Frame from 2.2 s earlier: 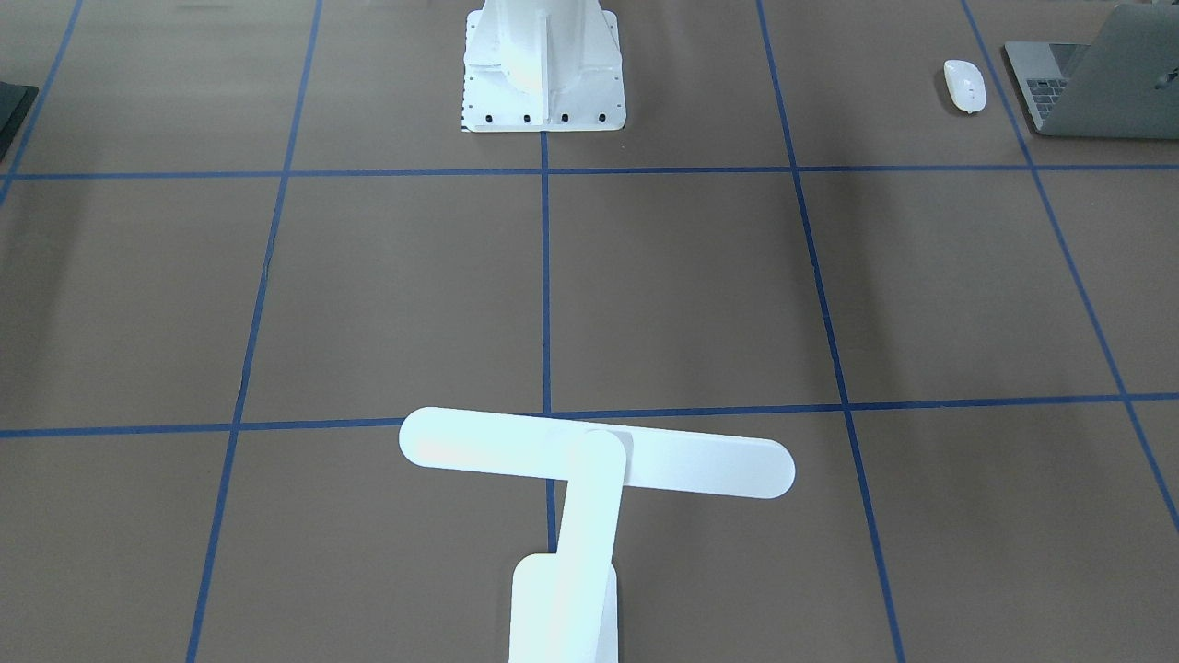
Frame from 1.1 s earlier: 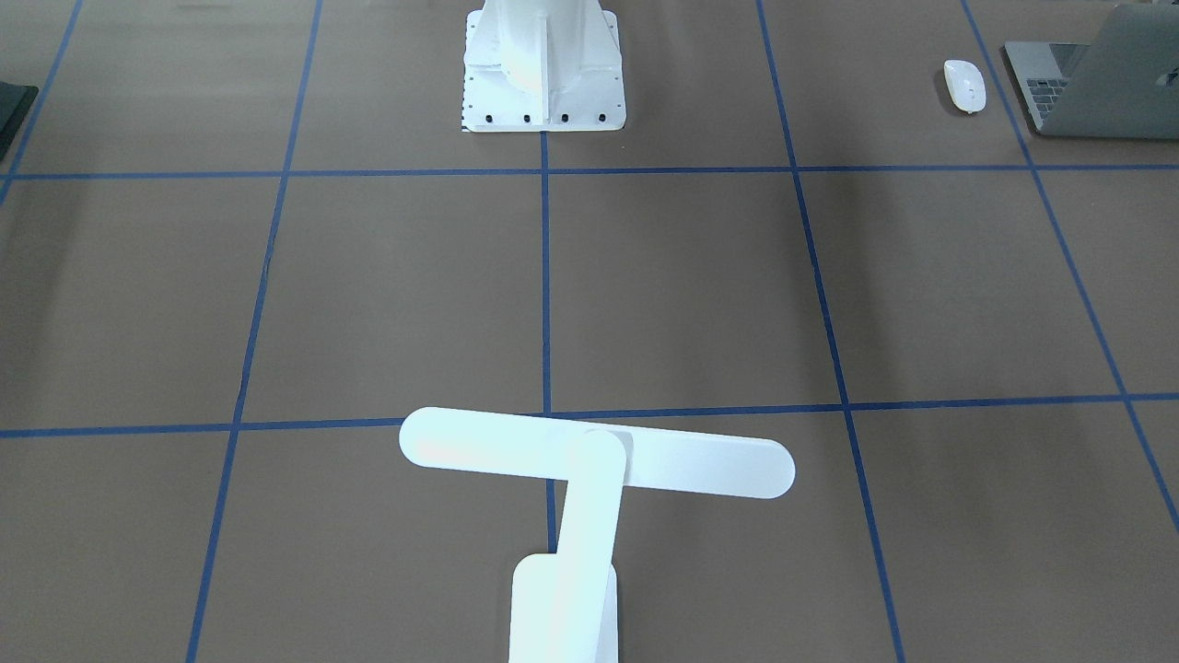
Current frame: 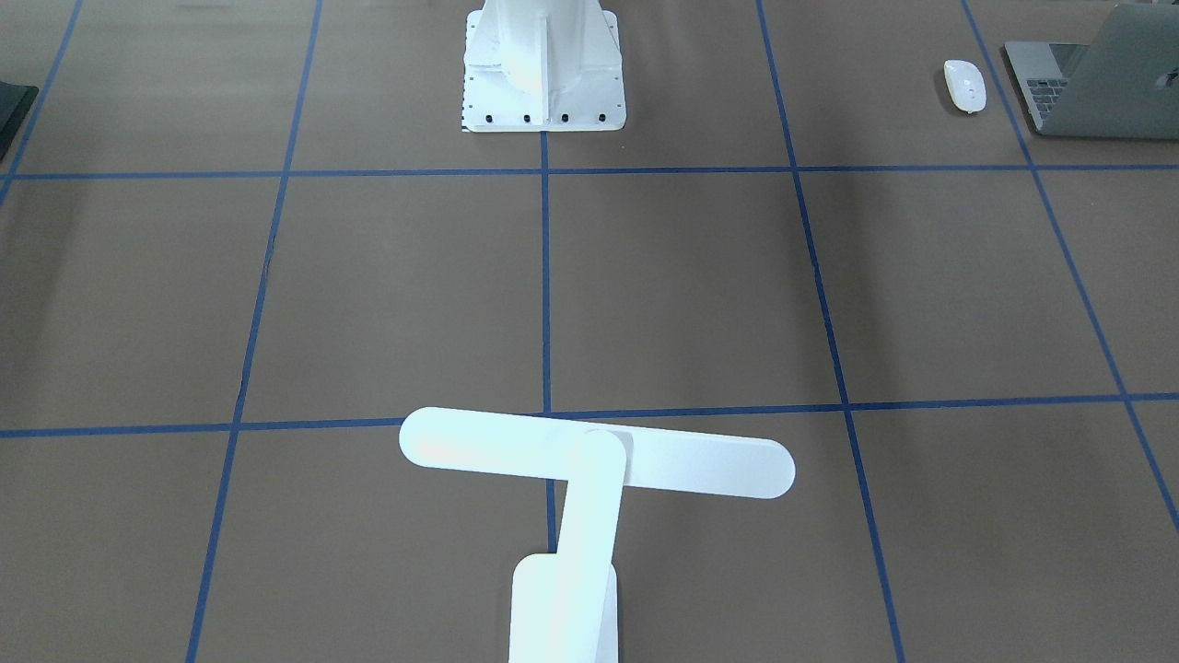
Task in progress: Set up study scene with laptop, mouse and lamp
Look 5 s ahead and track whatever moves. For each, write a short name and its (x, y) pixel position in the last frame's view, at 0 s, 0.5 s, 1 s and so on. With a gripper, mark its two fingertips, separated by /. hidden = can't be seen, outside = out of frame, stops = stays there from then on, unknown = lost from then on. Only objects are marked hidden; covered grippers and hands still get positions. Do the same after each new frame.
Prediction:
grey laptop: (1138, 77) (1138, 77) (1138, 77) (1138, 77) (1138, 77) (1138, 77) (1138, 77) (1138, 77) (1143, 74) (1147, 71) (1167, 73)

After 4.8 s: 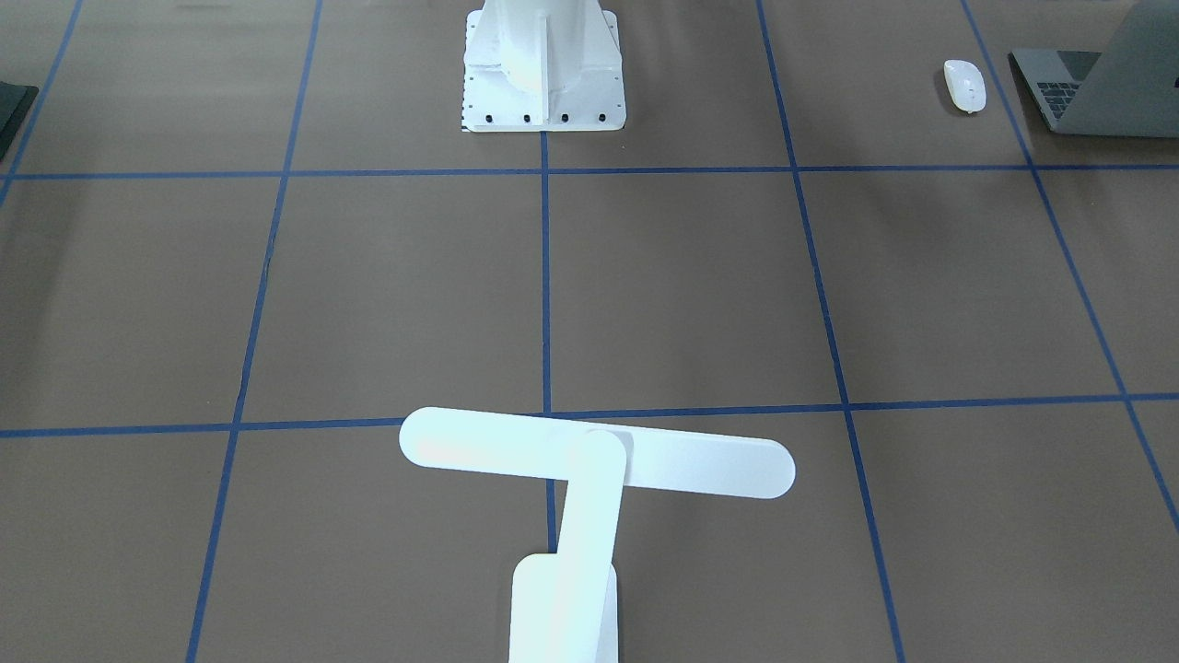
grey laptop: (1159, 72) (1177, 73) (1177, 85) (1177, 107) (1166, 167) (1155, 227) (1045, 257) (887, 273) (775, 290) (738, 322) (703, 356)
robot's left gripper: outside outside outside outside outside outside (1133, 220)/(1136, 222) (926, 236)/(928, 238) (830, 238)/(831, 241) (764, 272)/(765, 274) (737, 328)/(737, 330)

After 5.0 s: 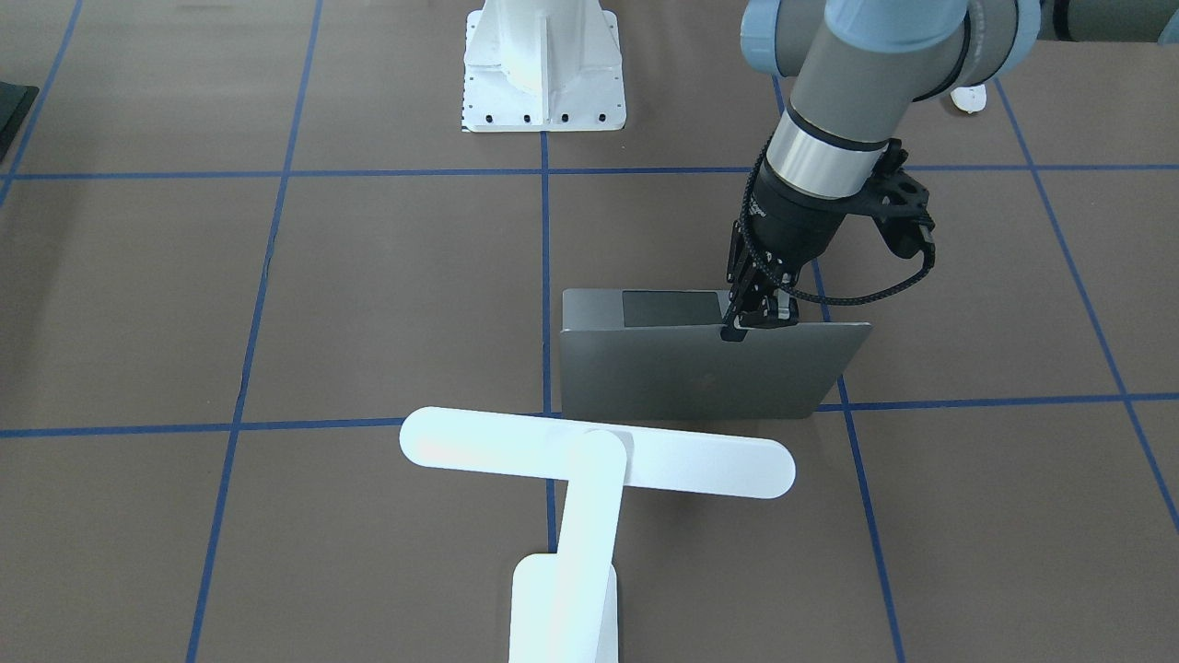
grey laptop: (700, 359) (690, 367) (680, 374) stops
robot's left gripper: (734, 332)/(735, 334) (712, 371)/(713, 374) (702, 388)/(703, 391) (701, 369)/(709, 406) (705, 334)/(721, 402) (784, 250)/(773, 301) (972, 217)/(936, 249) outside/(1136, 223) outside outside outside

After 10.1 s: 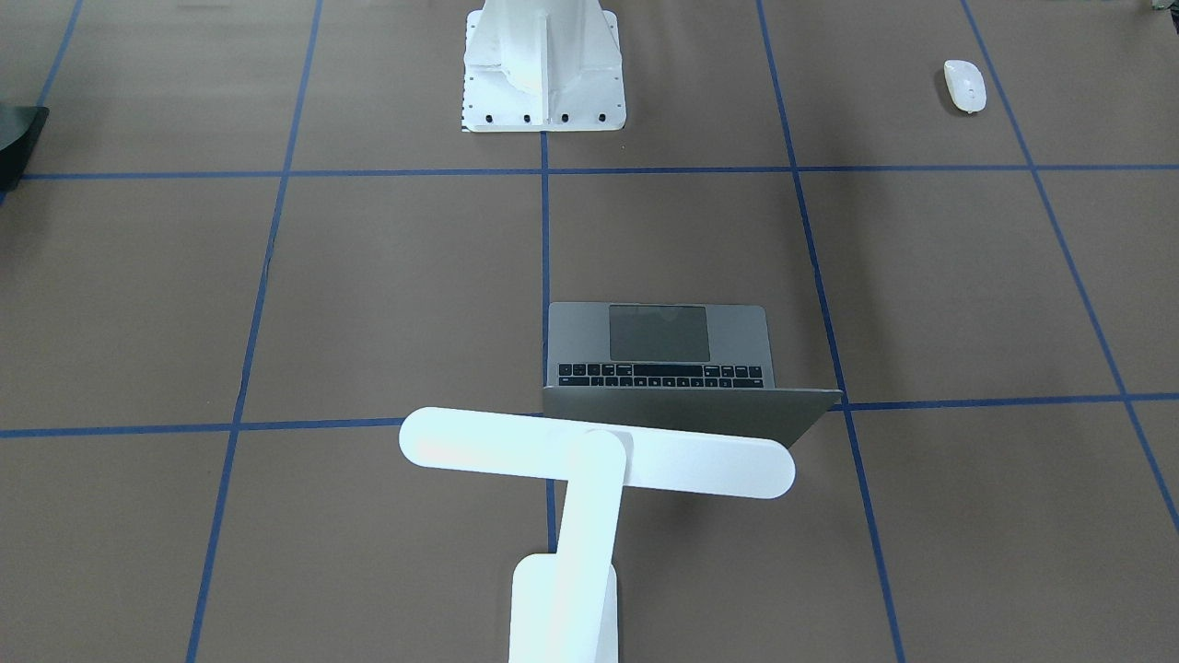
black mouse pad: (0, 142) (28, 212) (86, 273) (197, 313) (274, 339) (329, 348) (379, 351) (429, 355) (416, 360) (403, 364) (390, 368)
robot's right gripper: outside outside (16, 261)/(16, 260) (147, 302)/(147, 302) (238, 320)/(238, 320) (308, 358)/(308, 358) (409, 360)/(409, 360) (446, 338)/(446, 338) (408, 353)/(408, 353) (368, 386)/(368, 386) (382, 389)/(382, 389)

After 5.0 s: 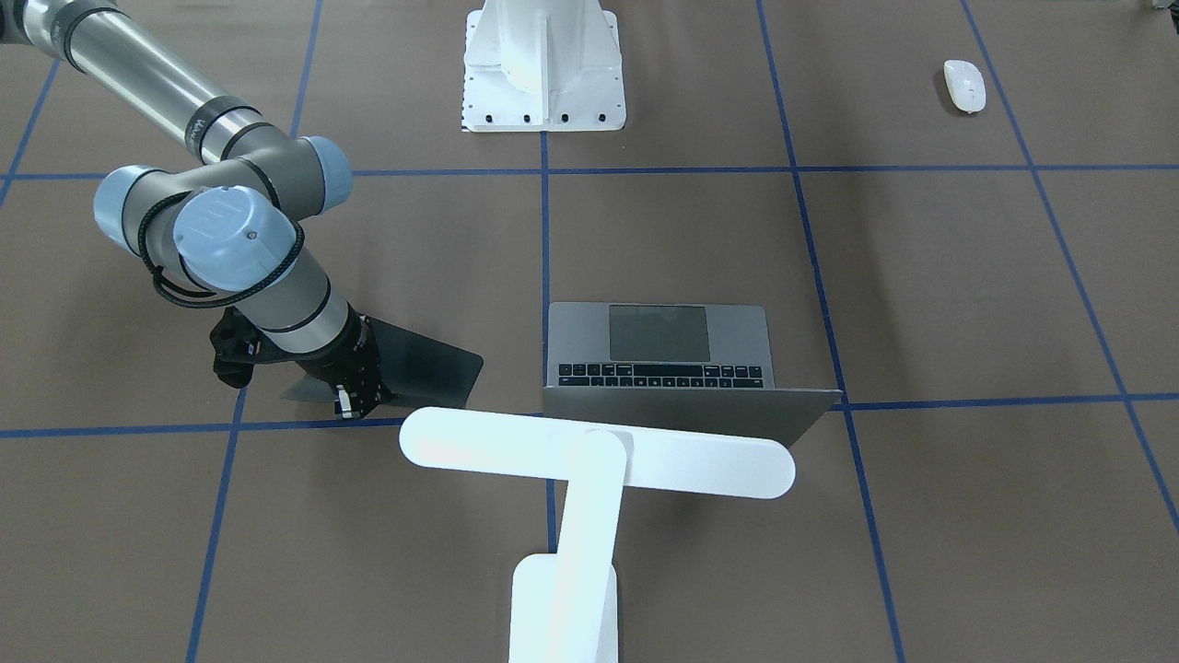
black mouse pad: (389, 368) (418, 361) (437, 365) (445, 370) (446, 377) stops
robot's left gripper: outside outside outside outside outside outside outside outside outside outside (1159, 168)/(1109, 144)
robot's right gripper: (387, 388)/(387, 387) (435, 372)/(435, 372) (456, 384)/(456, 383) (462, 390)/(462, 390) (459, 394)/(459, 393) (460, 407)/(468, 368) (444, 411)/(435, 353) (367, 408)/(326, 366) (197, 406)/(136, 379) outside outside

